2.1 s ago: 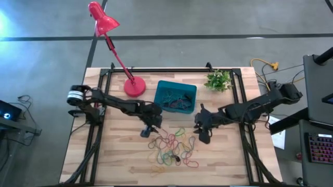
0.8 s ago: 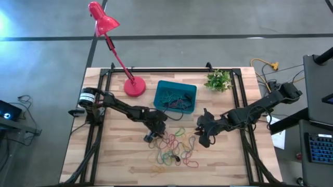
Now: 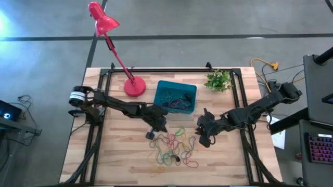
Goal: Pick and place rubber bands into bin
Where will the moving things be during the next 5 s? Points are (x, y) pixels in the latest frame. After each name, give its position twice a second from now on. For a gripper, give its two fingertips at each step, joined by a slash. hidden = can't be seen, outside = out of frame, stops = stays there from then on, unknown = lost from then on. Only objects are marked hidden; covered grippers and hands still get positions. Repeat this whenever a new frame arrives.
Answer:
pink rubber band: (165, 136) (169, 126) (175, 105) (178, 103) (179, 101) (177, 103) (175, 104) stops
robot's left gripper: (167, 132)/(167, 132) (171, 120)/(171, 120) (179, 98)/(179, 98) (178, 94)/(178, 94) (182, 86)/(182, 86) (177, 94)/(177, 94) (176, 93)/(176, 97) (168, 112)/(168, 116) (158, 125)/(158, 129) stops
robot's right gripper: (195, 133)/(196, 131) (195, 133)/(196, 131) (195, 131)/(195, 129) (194, 129)/(195, 128) (195, 129)/(195, 128) (194, 128)/(195, 127) (194, 128)/(195, 127) (196, 131)/(196, 129) (188, 137)/(188, 134) (180, 138)/(180, 135) (179, 138)/(179, 136)

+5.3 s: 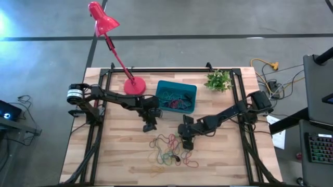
green rubber band: (180, 132) (180, 132) (181, 130) (181, 114) (184, 99) stops
robot's left gripper: (156, 125)/(156, 129) (157, 125)/(156, 129) (157, 125)/(157, 129) (158, 124)/(158, 128) (161, 123)/(161, 127) (162, 123)/(161, 127) (159, 130)/(158, 134) (159, 131)/(158, 135) (157, 129)/(156, 135) (156, 132)/(155, 138) (157, 134)/(156, 140)
robot's right gripper: (179, 136)/(179, 135) (180, 134)/(180, 134) (179, 132)/(179, 132) (180, 116)/(180, 116) (184, 94)/(184, 94) (184, 96)/(185, 94) (187, 124)/(187, 120) (189, 136)/(190, 133) (193, 139)/(193, 137) (196, 138)/(197, 135) (196, 137)/(197, 135)

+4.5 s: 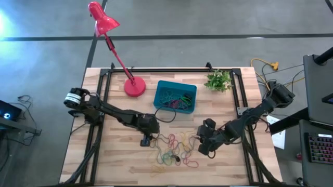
tan rubber band: (153, 155) (153, 155) (153, 155) (153, 155) (153, 155) (153, 155) (157, 149) (163, 133) (168, 104) (167, 97) (169, 98)
robot's left gripper: (156, 132)/(155, 138) (157, 134)/(156, 140) (157, 136)/(157, 139) (157, 136)/(156, 139) (158, 137)/(157, 139) (158, 138)/(158, 138) (160, 137)/(160, 137) (164, 125)/(164, 125) (168, 95)/(168, 95) (167, 92)/(167, 93) (160, 98)/(161, 101)
robot's right gripper: (196, 138)/(197, 135) (196, 137)/(197, 135) (196, 137)/(197, 135) (196, 137)/(197, 135) (196, 137)/(197, 135) (196, 137)/(197, 135) (196, 137)/(197, 135) (196, 136)/(197, 134) (195, 133)/(196, 131) (193, 130)/(194, 129) (193, 130)/(195, 128)

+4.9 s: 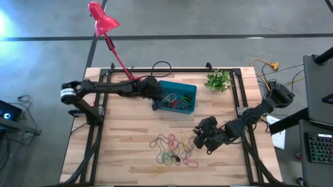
yellow rubber band: (184, 141) (184, 141) (184, 141) (184, 141) (184, 141) (184, 141) (184, 141) (184, 140) (185, 136) (184, 117) (181, 101)
robot's left gripper: (163, 94)/(164, 97) (152, 109)/(152, 113) (147, 114)/(148, 117) (147, 114)/(148, 117) (147, 118)/(148, 121) (147, 117)/(148, 121) (146, 119)/(147, 122) (146, 119)/(147, 122) (147, 118)/(148, 122) (150, 117)/(151, 121) (152, 117)/(153, 120)
robot's right gripper: (193, 130)/(195, 128) (189, 133)/(190, 130) (187, 134)/(187, 132) (186, 134)/(185, 131) (189, 149)/(188, 145) (187, 149)/(187, 146) (188, 151)/(188, 148) (188, 149)/(188, 149) (185, 140)/(185, 140) (184, 107)/(184, 107) (180, 92)/(180, 92)

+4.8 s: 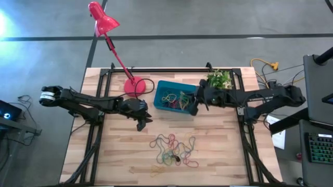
yellow rubber band: (183, 101) (178, 100) (174, 99) (171, 99) stops
robot's left gripper: (152, 117)/(152, 120) (152, 117)/(153, 120) (152, 117)/(153, 120) (151, 123)/(151, 127) (151, 144)/(150, 148) (162, 161)/(160, 165) (164, 168)/(162, 173) (163, 166)/(162, 170) (163, 166)/(161, 170) (162, 167)/(161, 171) (165, 168)/(163, 172)
robot's right gripper: (184, 95)/(184, 95) (171, 93)/(171, 93) (168, 94)/(169, 93) (172, 110)/(172, 106) (188, 135)/(188, 131) (203, 143)/(203, 140) (206, 146)/(206, 143) (206, 145)/(206, 142) stops

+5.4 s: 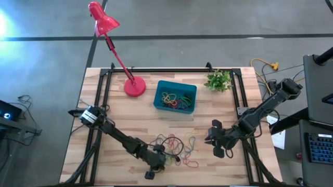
yellow rubber band: (159, 170) (161, 165) (164, 155) (167, 136) (168, 107) (167, 96) (165, 95) stops
robot's left gripper: (164, 168)/(164, 168) (164, 162)/(164, 162) (167, 153)/(167, 153) (170, 130)/(170, 130) (172, 99)/(172, 99) (165, 84)/(165, 84) (165, 87)/(165, 87) (166, 88)/(166, 91) (158, 103)/(157, 106) (152, 105)/(153, 108) (151, 109)/(151, 112)
robot's right gripper: (205, 143)/(205, 141) (205, 142)/(205, 140) (204, 141)/(204, 139) (203, 138)/(203, 136) (200, 130)/(201, 128) (200, 124)/(201, 122) (199, 121)/(200, 120) (198, 123)/(199, 121) (191, 138)/(191, 137) (185, 147)/(185, 144) (184, 148)/(184, 145)

